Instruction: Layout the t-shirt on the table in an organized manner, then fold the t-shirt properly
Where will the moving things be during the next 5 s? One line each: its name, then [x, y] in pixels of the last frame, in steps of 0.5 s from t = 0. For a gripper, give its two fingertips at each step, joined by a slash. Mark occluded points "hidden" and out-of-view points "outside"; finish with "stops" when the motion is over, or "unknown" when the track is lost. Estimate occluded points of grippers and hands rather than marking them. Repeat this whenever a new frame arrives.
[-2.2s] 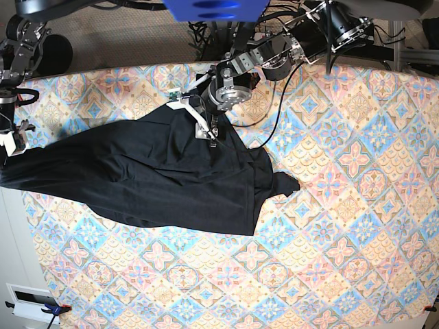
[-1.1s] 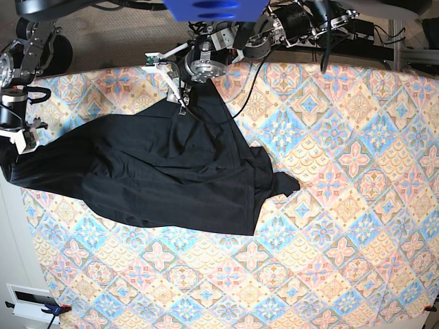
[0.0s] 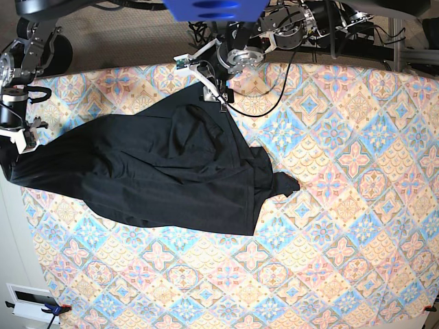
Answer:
black t-shirt: [163, 169] [163, 169] [163, 170] [163, 171] [163, 171] [163, 171] [163, 171] [161, 175] [158, 188] [167, 211] [198, 251]
robot's left gripper: [206, 93]/[205, 71] [215, 110]/[210, 88] [226, 121]/[220, 99] [208, 116]/[203, 94] [193, 110]/[189, 89] [197, 118]/[192, 97] [198, 129]/[193, 107] [201, 118]/[200, 117] [227, 175]/[226, 174] [276, 257]/[274, 255] outside
robot's right gripper: [5, 174]/[4, 175] [5, 174]/[4, 174] [5, 174]/[5, 174] [5, 174]/[5, 174] [5, 174]/[5, 174] [5, 174]/[5, 174] [5, 175]/[4, 175] [5, 175]/[4, 175] [12, 189]/[11, 189] [27, 254]/[26, 254] [48, 324]/[47, 324]

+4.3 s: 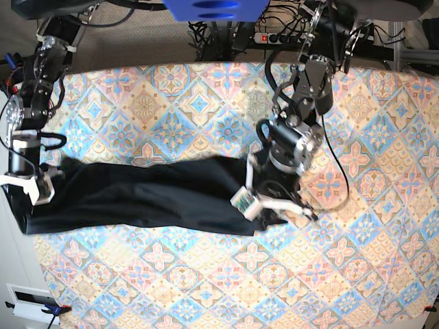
black t-shirt: [154, 195] [185, 235] [216, 274] [203, 260] [182, 224] [162, 192] [142, 172] [138, 184] [167, 213] [218, 228] [230, 224]
robot's left gripper: [259, 218]/[258, 216] [301, 308]/[299, 307] outside outside [296, 254]/[294, 253] [199, 176]/[198, 175] [157, 147]/[155, 145] [177, 200]/[175, 198] [264, 293]/[260, 292] [357, 313]/[354, 314] [339, 261]/[336, 261]
robot's right gripper: [20, 224]/[19, 224] [42, 308]/[41, 308] outside outside [44, 247]/[43, 247] [16, 191]/[15, 191] outside outside [15, 260]/[14, 260] [76, 285]/[75, 285] [109, 255]/[109, 255]

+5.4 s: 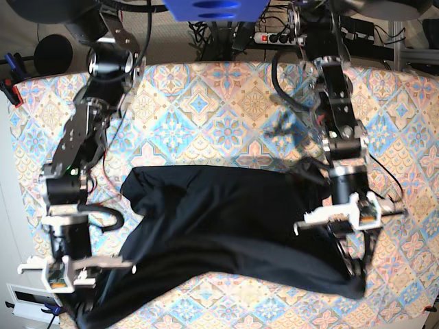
black t-shirt: [218, 234] [239, 261] [261, 288] [236, 286] [206, 284] [214, 256] [221, 228] [227, 206] [224, 208] stops
robot's left gripper: [353, 282]/[350, 282] outside outside outside outside outside [351, 252]/[349, 252] [352, 272]/[351, 272] [349, 261]/[314, 257] [329, 262]/[289, 252] [295, 268]/[256, 251]
robot's right gripper: [86, 322]/[85, 322] outside outside outside outside outside [181, 242]/[180, 242] [174, 311]/[173, 311] [204, 289]/[181, 301] [115, 288]/[91, 292] [116, 251]/[93, 257]

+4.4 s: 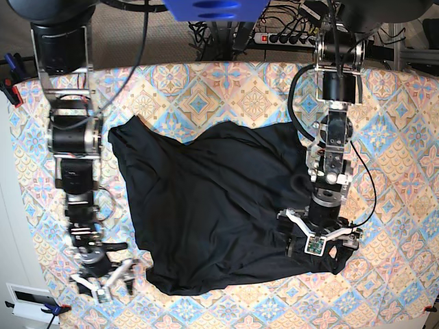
robot's left gripper: [337, 262]/[297, 253] [300, 268]/[261, 251] [253, 248]/[227, 218] [206, 223]/[194, 192] [194, 219]/[183, 188] [153, 196]/[152, 188] [213, 224]/[212, 224] [273, 242]/[273, 241] [278, 246]/[277, 246] [285, 230]/[275, 225] [259, 189]/[257, 188]
robot's right gripper: [138, 290]/[113, 296] [113, 230]/[91, 236] [122, 248]/[99, 256] [189, 250]/[163, 260] [191, 255]/[165, 265] [189, 256]/[164, 266] [164, 260]/[138, 266] [153, 260]/[127, 266] [145, 247]/[119, 253] [144, 221]/[122, 232] [133, 210]/[116, 221]

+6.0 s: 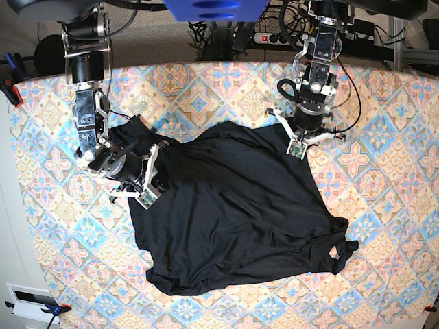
robot's left gripper: [298, 151]/[296, 151] [296, 141]/[279, 137] [301, 135]/[284, 130] [317, 132]/[301, 132] [330, 122]/[320, 128] [318, 136]/[309, 142] [305, 146]/[295, 153] [279, 144]/[267, 149] [293, 124]/[280, 129] [297, 133]/[286, 139] [301, 144]/[301, 144]
robot's right gripper: [161, 186]/[161, 186] [151, 189]/[142, 196] [135, 183]/[126, 188] [131, 184]/[131, 185] stops

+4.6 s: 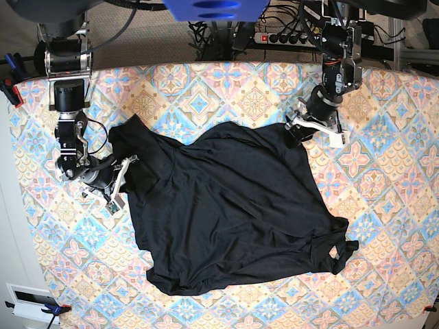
black t-shirt: [224, 208] [224, 208] [225, 208] [226, 212] [226, 216] stops
robot's left gripper: [299, 134]/[288, 139] [302, 144]/[301, 144] [316, 151]/[316, 152] [339, 185]/[339, 185] [345, 213]/[345, 213] [342, 209]/[341, 210] [341, 204]/[340, 204] stops
robot's right gripper: [131, 185]/[131, 185] [131, 185]/[131, 185] [132, 185]/[131, 185] [131, 186]/[130, 186] [150, 233]/[149, 233] [119, 237]/[110, 240] [125, 214]/[116, 216] [123, 183]/[110, 185] [130, 195]/[116, 199] [152, 191]/[139, 194] [144, 210]/[131, 212]

